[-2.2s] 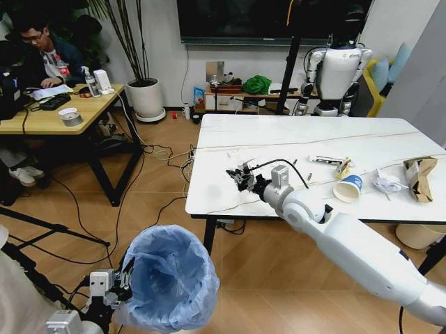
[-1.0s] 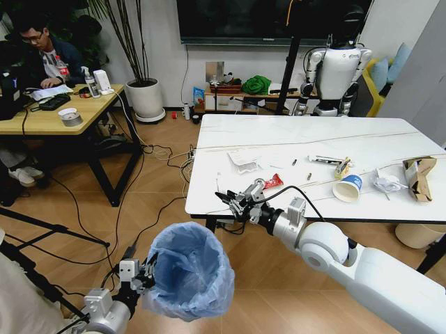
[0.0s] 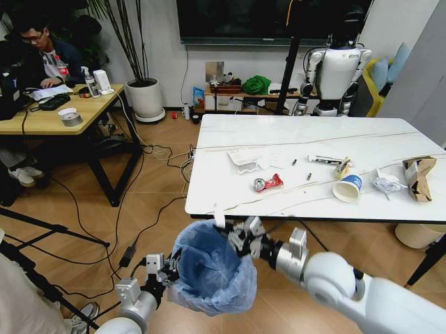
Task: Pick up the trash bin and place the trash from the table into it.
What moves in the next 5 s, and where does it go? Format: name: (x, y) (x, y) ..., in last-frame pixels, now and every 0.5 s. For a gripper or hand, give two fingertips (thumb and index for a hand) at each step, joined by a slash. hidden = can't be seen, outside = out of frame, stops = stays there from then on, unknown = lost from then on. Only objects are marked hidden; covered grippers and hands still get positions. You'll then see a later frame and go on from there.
trash bin with blue liner: (213, 267) (210, 267) (209, 267) (212, 270) (220, 275) (226, 279) (226, 279) (225, 278) (223, 278) (222, 274) (225, 272)
white plastic cup lid: (220, 217) (208, 247) (200, 273) (207, 282) (217, 288) (223, 293) (223, 293) (222, 292) (220, 291) (219, 288) (223, 286)
crushed red soda can: (268, 183) (268, 183) (268, 183) (268, 183) (268, 183) (268, 183) (268, 183) (268, 183) (268, 183) (267, 182) (270, 164)
human hand, with bead bracelet on the left: outside outside outside (7, 83)/(10, 88) (10, 79)/(14, 84) (16, 74)/(22, 79) (23, 75)/(30, 81) (26, 78)/(33, 84) (27, 80)/(34, 86) (27, 81)/(34, 88) (7, 70)/(12, 75)
robot's left gripper: (179, 251)/(180, 251) (175, 251)/(175, 251) (175, 252)/(175, 252) (177, 255)/(177, 255) (188, 253)/(188, 253) (195, 259)/(195, 259) (196, 259)/(196, 259) (193, 258)/(194, 258) (192, 257)/(192, 257) (190, 255)/(190, 255) (194, 253)/(194, 253)
robot's right gripper: (217, 229)/(216, 230) (215, 239)/(211, 245) (227, 222)/(213, 239) (285, 176)/(263, 182) (290, 173)/(268, 176) (285, 168)/(264, 170) (286, 169)/(265, 171) (287, 173)/(267, 175) (281, 176)/(271, 177) (278, 179)/(273, 179) (281, 157)/(277, 158)

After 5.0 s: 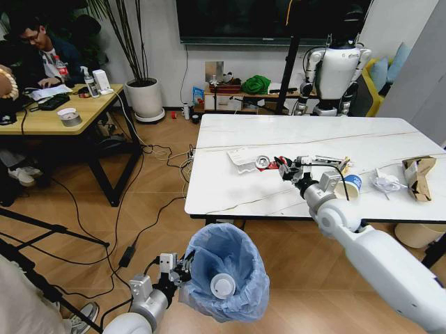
trash bin with blue liner: (225, 272) (223, 270) (221, 267) (220, 265) (219, 267) (214, 269) (208, 268) stops
white plastic cup lid: (223, 286) (221, 284) (220, 281) (218, 279) (215, 280) (209, 282) (203, 281) stops
crushed red soda can: (270, 164) (249, 189) (227, 215) (221, 243) (221, 270) (216, 279) (212, 279) stops
human hand, with bead bracelet on the left: (7, 70)/(12, 75) outside outside outside outside outside (11, 71)/(17, 77) (22, 68)/(30, 74) (25, 68)/(33, 75) (27, 69)/(35, 75) (28, 69)/(36, 75)
robot's left gripper: (194, 253)/(194, 253) (192, 252)/(192, 252) (189, 250)/(189, 250) (187, 247)/(187, 247) (187, 247)/(187, 247) (182, 250)/(182, 250) (175, 250)/(175, 250) stops
robot's right gripper: (281, 157)/(277, 158) (252, 174)/(247, 176) (231, 195)/(228, 199) (225, 228)/(222, 233) (230, 227)/(221, 243) (257, 164)/(236, 175) (265, 167)/(244, 167) (252, 163)/(233, 157) (257, 165)/(238, 159) (254, 165)/(237, 159) (249, 162)/(241, 159)

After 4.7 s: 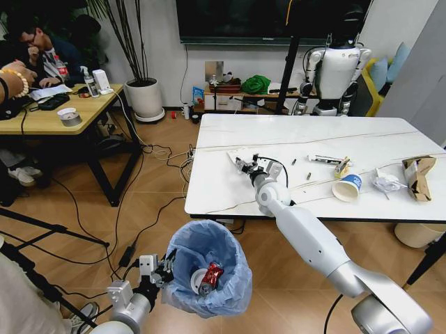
trash bin with blue liner: (208, 269) (208, 269) (208, 268) (206, 265) (204, 263) (202, 260) (202, 260) (203, 260) (205, 262) (205, 264) (204, 268)
white plastic cup lid: (203, 282) (203, 282) (203, 281) (201, 278) (200, 276) (198, 273) (199, 273) (200, 273) (201, 275) (199, 278) (198, 281)
crushed red soda can: (210, 279) (210, 279) (211, 278) (210, 276) (208, 273) (206, 271) (207, 270) (208, 271) hidden hidden hidden
white plastic blister package: (244, 161) (241, 158) (238, 154) (223, 138) (209, 125) (204, 189) (203, 215) (207, 230) (202, 265) stops
human hand, with dark sleeve on the right: (50, 83)/(42, 87) (50, 83)/(42, 87) (50, 83)/(42, 87) (50, 83)/(42, 87) (50, 83)/(42, 87) (49, 82)/(41, 85) (44, 70)/(38, 72) (44, 47)/(36, 45) (44, 49)/(36, 47) (38, 63)/(33, 64) (38, 56)/(32, 55)
robot's left gripper: (175, 252)/(175, 252) (175, 252)/(175, 252) (175, 251)/(175, 251) (174, 248)/(174, 248) (171, 246)/(171, 246) (168, 244)/(169, 244) (169, 245)/(169, 245) (170, 245)/(170, 245) (171, 245)/(171, 245) (171, 249)/(171, 249) (170, 250)/(170, 250)
robot's right gripper: (252, 163)/(239, 158) (247, 161)/(243, 160) (245, 159)/(245, 159) (259, 131)/(259, 131) (230, 142)/(230, 142) (229, 195)/(229, 195) (232, 229)/(232, 229) (233, 233)/(233, 234) (234, 229)/(234, 244) (254, 159)/(236, 180) (289, 155)/(266, 162)

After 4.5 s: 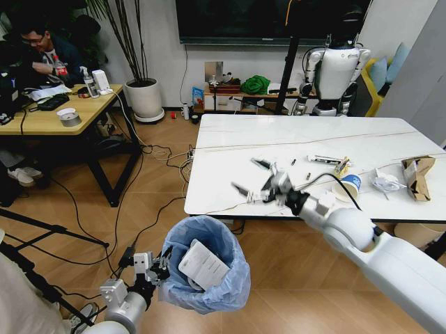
small battery: (309, 177) hidden hidden hidden (309, 177) (309, 177) (293, 169) (273, 160) (253, 150) (223, 185) (212, 228)
human hand, with bead bracelet on the left: outside outside (37, 72)/(45, 77) (43, 74)/(52, 80) (48, 77)/(56, 82) (50, 78)/(58, 83) outside outside outside outside outside
human hand, with dark sleeve on the right: (38, 63)/(33, 64) (38, 56)/(32, 55) (38, 49)/(30, 46) outside outside outside outside outside outside outside outside
robot's right gripper: (254, 159)/(236, 180) (289, 155)/(266, 162) (309, 164)/(287, 165) (315, 171)/(294, 171) (317, 175)/(298, 174) (312, 177)/(301, 176) (306, 178)/(306, 178) (307, 170)/(307, 170) (264, 151)/(263, 151) (223, 188)/(223, 188) (220, 225)/(220, 226)

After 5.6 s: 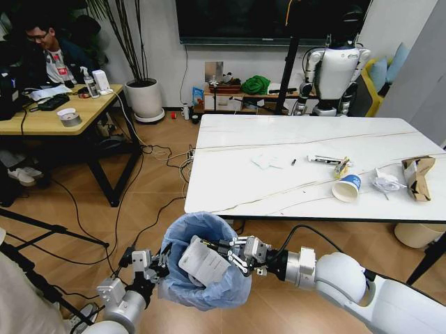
trash bin with blue liner: (205, 261) (207, 263) (210, 270) (212, 277) (214, 281) (217, 283) (216, 280) stops
white plastic cup lid: (200, 274) (201, 276) (204, 282) (205, 287) (206, 291) (210, 293) (209, 290) (210, 288) stops
white plastic blister package: (204, 262) (206, 263) (209, 270) (212, 277) (213, 280) (217, 282) (216, 278) (217, 276) stops
human hand, with bead bracelet on the left: outside outside outside outside (6, 78)/(10, 84) (20, 70)/(27, 75) (28, 66)/(36, 71) (35, 68)/(43, 73) stops
robot's left gripper: (170, 246)/(171, 246) (172, 247)/(172, 247) (178, 249)/(178, 249) (185, 256)/(185, 256) (185, 253)/(185, 253) (188, 256)/(188, 256) (186, 253)/(186, 253) stops
robot's right gripper: (212, 244)/(211, 246) (223, 218)/(214, 236) (271, 164)/(250, 179) (288, 176)/(266, 188) (293, 173)/(271, 178) (290, 166)/(269, 170) (277, 159)/(257, 162) (277, 159)/(257, 161) (278, 166)/(261, 167) (275, 168)/(268, 168) (274, 168)/(274, 168)

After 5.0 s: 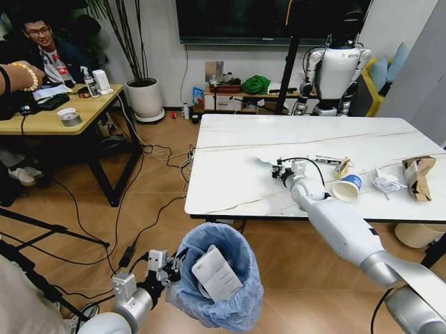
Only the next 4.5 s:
trash bin with blue liner: (216, 277) (215, 276) (216, 276) (215, 276) (215, 274) (211, 270) (211, 268) (210, 266) stops
white plastic cup lid: (210, 286) (209, 285) (210, 285) (209, 285) (209, 285) (206, 281) (206, 279) (205, 277) stops
white plastic blister package: (216, 274) (216, 273) (216, 273) (216, 273) (215, 273) (212, 269) (212, 266) stops
light blue face mask: (270, 163) (277, 156) (281, 146) (279, 143) (273, 139) (254, 146) (231, 175) (222, 207) (222, 220) (224, 229)
human hand, with bead bracelet on the left: (37, 69)/(45, 75) (26, 62)/(33, 68) (16, 60)/(23, 66) (8, 59)/(15, 64) (2, 67)/(7, 72) outside outside outside outside outside
robot's left gripper: (186, 250)/(186, 250) (185, 249)/(185, 249) (187, 250)/(187, 250) (186, 250)/(186, 250) (185, 250)/(185, 250) (181, 247)/(182, 247) (181, 245)/(181, 245) stops
robot's right gripper: (274, 168)/(274, 168) (280, 152)/(280, 152) (280, 152)/(280, 152) (276, 153)/(276, 153) (274, 149)/(273, 149) (254, 156)/(254, 156) (233, 193)/(233, 193) (225, 226)/(225, 226) (230, 241)/(230, 241) (231, 238)/(227, 249)

